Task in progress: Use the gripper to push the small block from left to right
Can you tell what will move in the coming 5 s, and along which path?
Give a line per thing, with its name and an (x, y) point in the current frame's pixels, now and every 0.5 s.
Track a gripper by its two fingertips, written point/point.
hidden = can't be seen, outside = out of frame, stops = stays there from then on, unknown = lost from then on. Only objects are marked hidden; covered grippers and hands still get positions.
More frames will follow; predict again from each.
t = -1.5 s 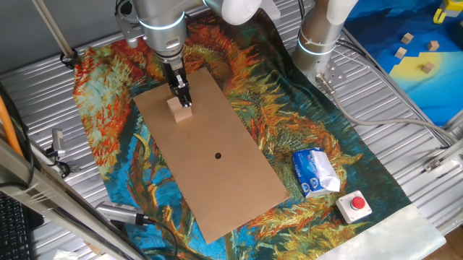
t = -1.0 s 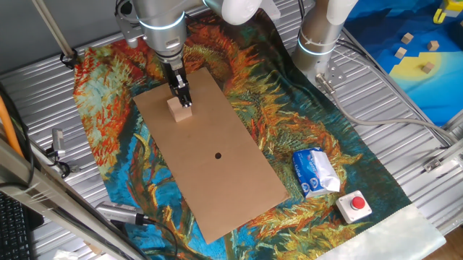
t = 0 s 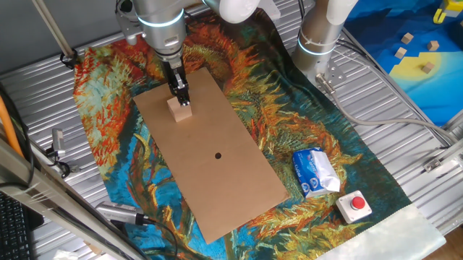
robot gripper: (185, 105)/(184, 103) (184, 102)/(183, 99) (184, 98)/(182, 95) (183, 93)/(181, 90) (181, 84)/(180, 81) (179, 79)/(178, 76) (176, 84)/(174, 81) stops

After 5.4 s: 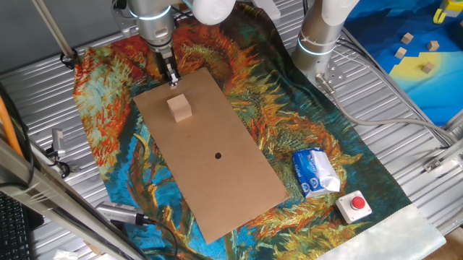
robot gripper: (175, 85)/(174, 82) (175, 85)/(174, 82) (175, 85)/(174, 82) (176, 85)/(175, 82) (176, 86)/(174, 83) (175, 87)/(173, 84) (175, 87)/(173, 84) (175, 89)/(173, 87) (174, 92)/(173, 89) stops

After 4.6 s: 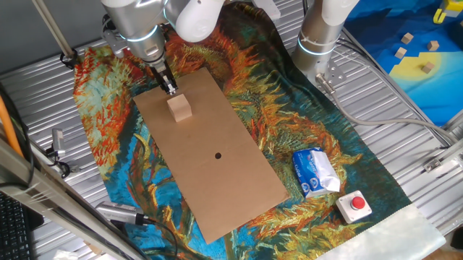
small wooden block: (179, 108) (179, 108) (179, 108) (179, 108) (179, 108) (179, 108) (181, 111) (183, 116) (185, 120) stops
robot gripper: (174, 95)/(172, 92) (174, 95)/(172, 92) (174, 95)/(172, 92) (174, 97)/(173, 94) (175, 98)/(174, 95) (177, 98)/(176, 95) (178, 102)/(176, 99) (177, 109)/(176, 106) (177, 116)/(175, 113) (179, 115)/(178, 112) (183, 113)/(182, 110)

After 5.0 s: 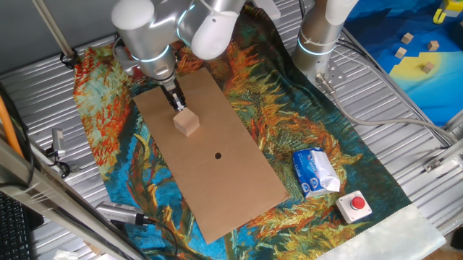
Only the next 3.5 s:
small wooden block: (187, 122) (189, 125) (191, 129) (193, 133) (196, 136) stops
robot gripper: (183, 113)/(182, 110) (184, 117)/(182, 115) (184, 122)/(183, 119) (184, 128)/(183, 125) (184, 134)/(183, 131) stops

